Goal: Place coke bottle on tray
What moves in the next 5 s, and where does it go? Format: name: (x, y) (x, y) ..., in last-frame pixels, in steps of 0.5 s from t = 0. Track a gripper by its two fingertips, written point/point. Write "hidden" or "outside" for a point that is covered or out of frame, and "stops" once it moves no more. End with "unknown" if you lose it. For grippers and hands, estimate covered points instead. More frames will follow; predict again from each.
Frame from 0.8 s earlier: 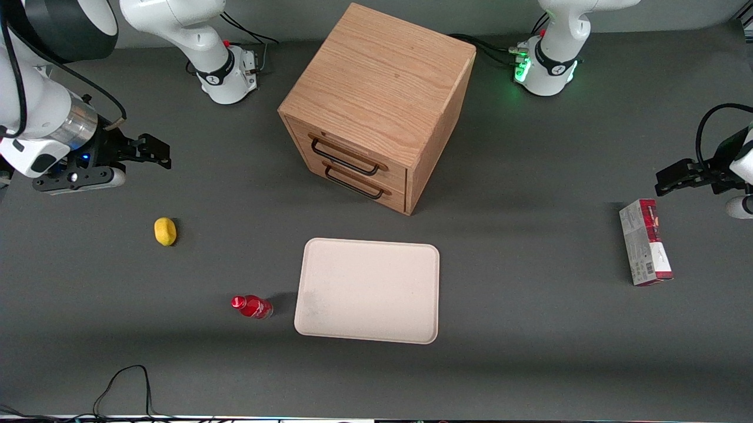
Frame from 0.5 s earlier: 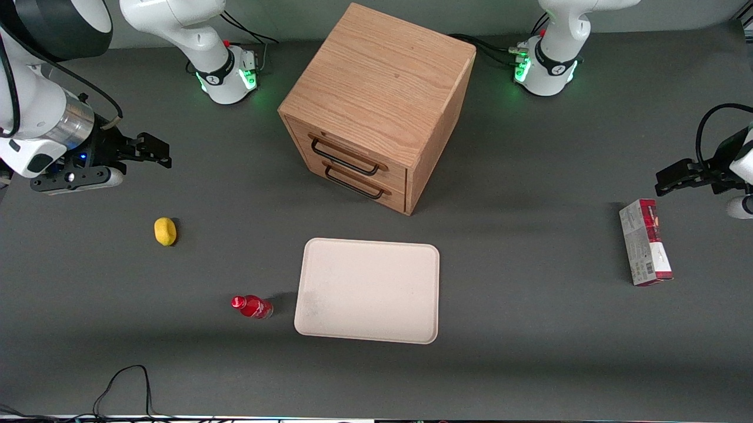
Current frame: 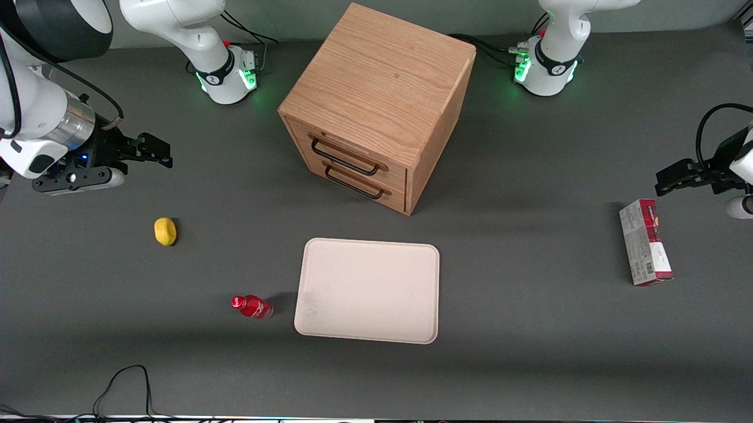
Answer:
red coke bottle: (253, 307) (253, 307) (253, 307) (253, 307) (253, 307) (253, 307) (253, 307) (255, 307) (257, 307) (249, 290) (221, 251)
gripper: (129, 170)/(170, 164) (123, 183)/(166, 177) (173, 260)/(214, 260) (185, 274)/(226, 276) (198, 286)/(237, 288) (221, 297)/(258, 299) (224, 301)/(260, 303) (228, 302)/(258, 303) (240, 301)/(252, 303) (240, 291)/(251, 293) (193, 244)/(207, 246)

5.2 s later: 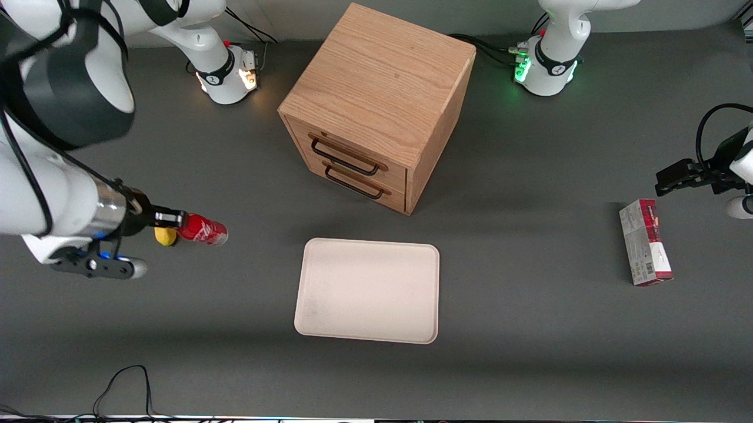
red coke bottle: (201, 229) (204, 230) (255, 270) (296, 296) (305, 304) stops
gripper: (173, 221)/(188, 222) (167, 210)/(182, 212) (240, 261)/(252, 267) (281, 286)/(292, 292) (294, 292)/(305, 297) (293, 292)/(307, 298) (283, 287)/(315, 302) (282, 287)/(314, 303) (252, 264)/(290, 273) (171, 206)/(212, 205) (116, 146)/(158, 138)

